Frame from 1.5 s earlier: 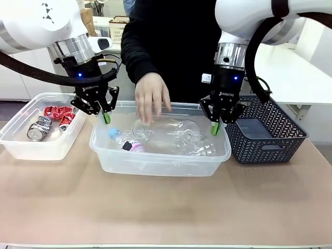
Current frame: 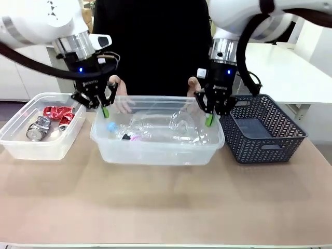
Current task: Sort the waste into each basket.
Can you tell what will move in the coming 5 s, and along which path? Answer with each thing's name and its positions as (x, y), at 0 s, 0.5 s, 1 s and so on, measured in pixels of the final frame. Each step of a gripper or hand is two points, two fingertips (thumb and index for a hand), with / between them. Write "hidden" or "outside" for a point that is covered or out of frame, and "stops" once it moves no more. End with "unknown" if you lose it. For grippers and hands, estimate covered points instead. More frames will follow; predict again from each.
clear plastic bin: (157, 130) (154, 120) (154, 120) (153, 121) (153, 120) (151, 119) (151, 119) (152, 117) (153, 108) (155, 100) (121, 108)
large clear plastic bottle: (162, 125) (160, 111) (161, 112) (161, 114) (160, 114) (159, 114) (159, 114) (159, 112) (161, 104) (163, 96) (135, 106)
blue-capped bottle with pink label: (127, 135) (128, 127) (129, 128) (129, 129) (129, 128) (128, 127) (128, 127) (129, 125) (134, 114) (139, 104) (117, 106)
crushed clear plastic bottle: (190, 139) (181, 129) (178, 129) (177, 129) (176, 129) (175, 127) (175, 127) (175, 126) (172, 118) (169, 110) (118, 122)
hand on the left: (114, 79)/(134, 104) (117, 87)/(131, 109) (118, 91)/(129, 111) (119, 92)/(129, 111) (121, 92)/(129, 110) (119, 92)/(129, 108) (119, 92)/(129, 108) (118, 90)/(128, 106) (118, 82)/(122, 99) (118, 74)/(117, 92) (124, 78)/(125, 91)
hand on the right: (191, 82)/(182, 109) (187, 90)/(182, 113) (184, 92)/(181, 114) (184, 93)/(182, 114) (184, 93)/(183, 112) (184, 92)/(184, 110) (184, 92)/(184, 110) (185, 91)/(185, 110) (188, 86)/(188, 107) (191, 81)/(191, 103) (149, 107)/(143, 124)
robot's left gripper: (109, 117)/(107, 117) (109, 111)/(108, 112) (110, 111)/(109, 112) (113, 110)/(105, 113) (117, 102)/(101, 107) (115, 90)/(91, 98) (114, 91)/(92, 99) (115, 89)/(92, 97) (120, 89)/(98, 98) (87, 57)/(85, 82) (77, 61)/(77, 87)
robot's right gripper: (210, 127)/(208, 126) (197, 116)/(195, 116) (197, 117)/(196, 116) (199, 117)/(193, 116) (202, 106)/(190, 103) (208, 100)/(190, 93) (214, 94)/(194, 86) (213, 96)/(193, 88) (211, 92)/(193, 80) (243, 79)/(244, 46) (254, 87)/(255, 55)

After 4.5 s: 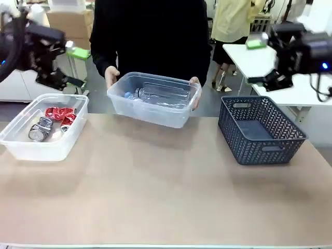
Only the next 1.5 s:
clear plastic bin: (155, 100) (121, 108) (108, 124) (106, 127)
large clear plastic bottle: (163, 96) (135, 106) (122, 124) (120, 128)
blue-capped bottle with pink label: (139, 104) (117, 106) (110, 118) (109, 121)
crushed clear plastic bottle: (169, 110) (118, 122) (102, 136) (100, 139)
hand on the left: (118, 74)/(117, 92) (124, 78)/(125, 91) (114, 91)/(114, 101) outside
hand on the right: (191, 81)/(191, 103) (149, 107)/(143, 124) (141, 102)/(141, 117) (191, 105)/(193, 111)
robot's left gripper: (87, 57)/(85, 82) (77, 61)/(77, 87) (79, 58)/(79, 84) (79, 58)/(79, 84)
robot's right gripper: (243, 79)/(244, 46) (254, 87)/(255, 55) (251, 85)/(252, 53) (251, 85)/(252, 52)

